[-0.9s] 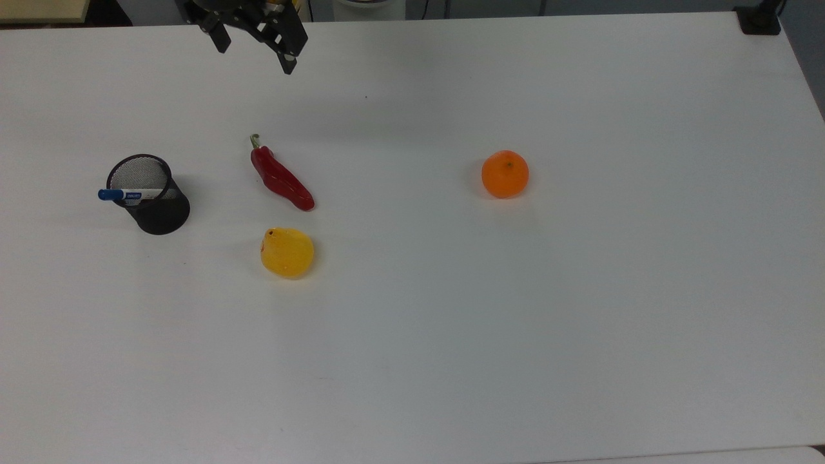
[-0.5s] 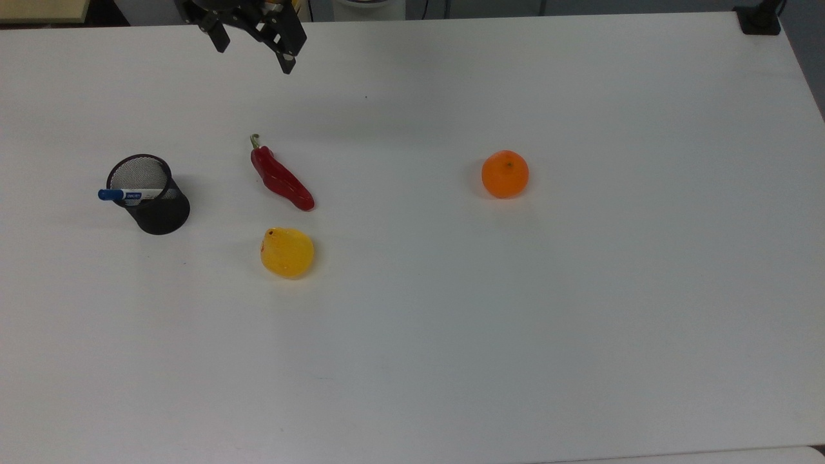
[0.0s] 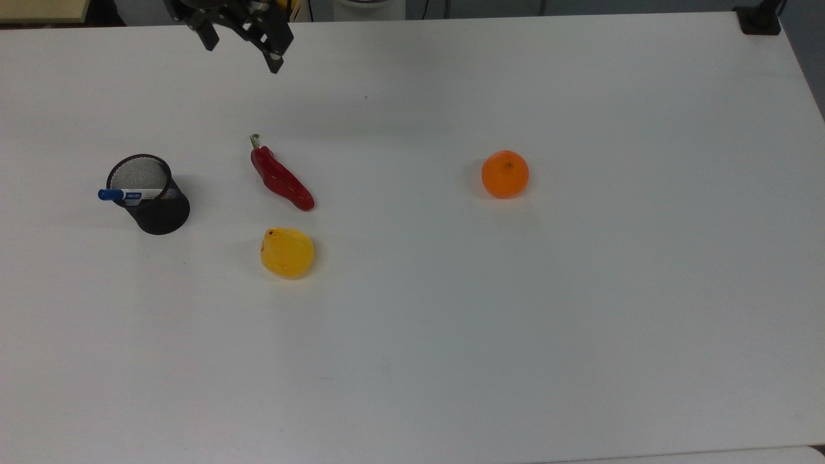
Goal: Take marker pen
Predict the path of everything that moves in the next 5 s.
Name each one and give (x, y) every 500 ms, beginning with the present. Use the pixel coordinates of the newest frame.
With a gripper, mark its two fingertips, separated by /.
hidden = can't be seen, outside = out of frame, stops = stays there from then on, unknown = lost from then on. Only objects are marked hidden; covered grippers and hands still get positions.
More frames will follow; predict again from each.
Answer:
blue and white marker pen: (137, 195) (137, 195) (137, 195) (137, 195) (137, 195) (137, 195) (135, 193) (133, 190) (108, 183) (77, 159) (146, 135)
gripper: (216, 47)/(274, 67) (160, 62)/(214, 86) (93, 88)/(140, 115) (52, 121)/(94, 150) (77, 149)/(116, 178) (89, 164)/(122, 192) (90, 183)/(110, 200) (97, 191)/(104, 198) (67, 184)/(75, 191) (24, 150)/(33, 157) (95, 132)/(104, 139)

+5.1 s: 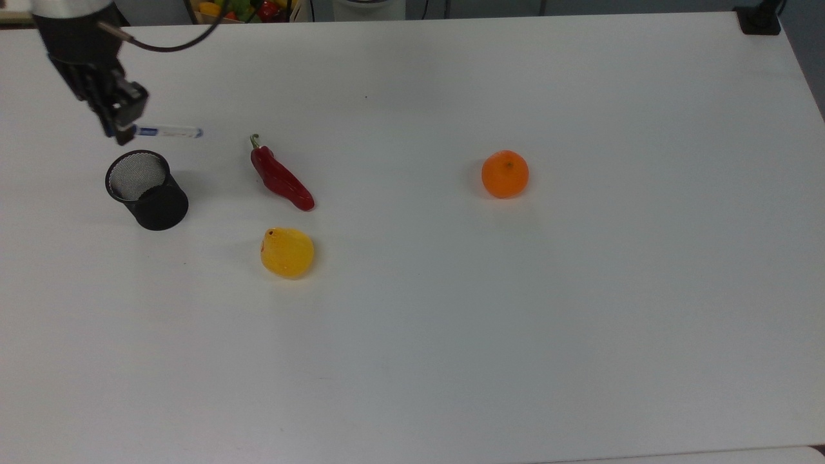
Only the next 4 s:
blue and white marker pen: (157, 131) (267, 121) (346, 119) (381, 126) (395, 135) stops
gripper: (112, 134)/(121, 140) (243, 136)/(254, 139) (337, 142)/(349, 144) (375, 150)/(386, 151) (391, 155)/(403, 156) (387, 155)/(411, 157) (358, 150)/(413, 156) (302, 117)/(363, 126) (250, 79)/(314, 89)

